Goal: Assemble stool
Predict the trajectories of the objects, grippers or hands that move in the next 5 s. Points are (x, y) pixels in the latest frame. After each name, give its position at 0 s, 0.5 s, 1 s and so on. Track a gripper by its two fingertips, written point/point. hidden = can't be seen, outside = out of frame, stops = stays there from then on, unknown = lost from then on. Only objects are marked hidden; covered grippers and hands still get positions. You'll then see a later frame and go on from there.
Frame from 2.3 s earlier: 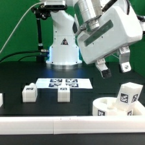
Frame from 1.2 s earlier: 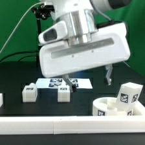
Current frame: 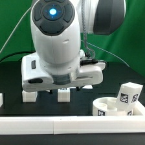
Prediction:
white stool leg: (64, 93) (64, 93) (66, 93) (68, 91) (76, 82) (83, 73) (91, 70) (98, 72) (99, 72) (98, 73) (98, 73)
gripper: (53, 93)/(76, 90) (55, 94)/(77, 91) (61, 94)/(73, 93) (62, 94)/(73, 93) (71, 69)/(83, 68) (73, 69)/(87, 68) (94, 55)/(109, 55) (93, 57)/(108, 57) (87, 57)/(101, 58) (94, 56)/(109, 55) (87, 57)/(101, 57)

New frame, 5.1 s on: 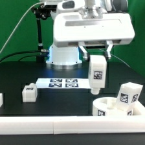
white stool leg: (97, 73) (106, 79) (102, 81) (102, 84) (103, 87) (104, 89) (102, 88) (101, 88) stops
white stool leg: (128, 98) (128, 98) (128, 98) (128, 98) (126, 99) stops
gripper: (92, 61)/(105, 60) (99, 68)/(112, 67) (95, 69)/(109, 68) (94, 75)/(108, 74) (96, 76)/(110, 76) (94, 78)/(113, 77) (91, 78)/(117, 77) (91, 78)/(117, 76) (87, 75)/(113, 71) (91, 80)/(116, 78) (91, 81)/(116, 79)

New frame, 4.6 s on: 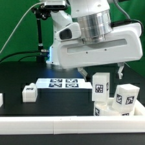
white stool leg: (101, 88) (101, 88) (100, 88) (100, 89) (101, 90) (102, 91) (104, 91) (105, 91) (106, 91) stops
white stool leg: (125, 99) (125, 99) (125, 99) (123, 100) (124, 101) (124, 101) (124, 101) (123, 101) (121, 101) stops
gripper: (91, 81)/(116, 78) (90, 81)/(116, 79) (92, 83)/(110, 82) (96, 82)/(108, 82) (101, 84)/(110, 86) (105, 84)/(111, 87) (108, 84)/(109, 89) (113, 85)/(110, 90) (114, 85)/(107, 91) (117, 73)/(114, 83) (114, 71)/(124, 77)

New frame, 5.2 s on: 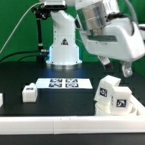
white stool leg: (107, 91) (107, 91) (107, 91) (107, 91) (106, 91) (106, 92) (109, 92) (116, 91) (122, 91) (120, 92) (119, 92)
white stool leg: (121, 101) (121, 101) (121, 101) (120, 101) (117, 101) (115, 101) (112, 100) (108, 97) (104, 93) (102, 91) (102, 91)
round white stool seat: (116, 110) (116, 110) (116, 110) (116, 110) (116, 110) (116, 110) (116, 110) (116, 110) (116, 110) (111, 110) (110, 110)
gripper: (110, 70)/(127, 74) (106, 72)/(134, 67) (100, 77)/(126, 68) (98, 91)/(116, 80) (100, 89)/(113, 83) (99, 89)/(113, 86) (101, 86)/(114, 85) (104, 86)/(115, 85) (119, 86)/(130, 85) (118, 87)/(130, 86) (116, 88)/(128, 87)

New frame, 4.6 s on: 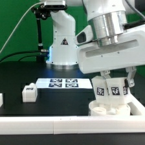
white stool leg: (119, 92) (119, 92) (125, 94) (125, 94) (126, 94) (127, 94) stops
white stool leg: (102, 91) (102, 91) (115, 90) (115, 90) (115, 90) (113, 91) (110, 91) (108, 91) stops
round white stool seat: (109, 110) (110, 110) (116, 110) stops
gripper: (115, 88)/(128, 87) (117, 88)/(130, 87) (121, 90)/(134, 89) (120, 90)/(134, 89) (125, 89)/(135, 91) (130, 89)/(135, 91) (134, 89)/(132, 93) (138, 89)/(133, 93) (135, 75)/(142, 78) (129, 74)/outside (125, 74)/outside

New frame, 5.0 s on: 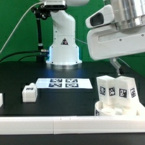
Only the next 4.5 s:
white stool leg: (127, 93) (127, 93) (127, 93) (126, 93) (126, 93) (129, 94) (131, 95) (134, 96) (135, 97) (133, 97)
white stool leg: (107, 91) (107, 91) (107, 91) (106, 91) (106, 91) (108, 91) (109, 91) (111, 91) (113, 91) (112, 91)
gripper: (125, 74)/outside (123, 78)/outside (120, 83)/(138, 76) (120, 94)/(139, 87) (123, 92)/(137, 89) (124, 92)/(139, 93) (125, 92)/(137, 94) (128, 92)/(131, 96) (132, 92)/(130, 97) (134, 79)/outside

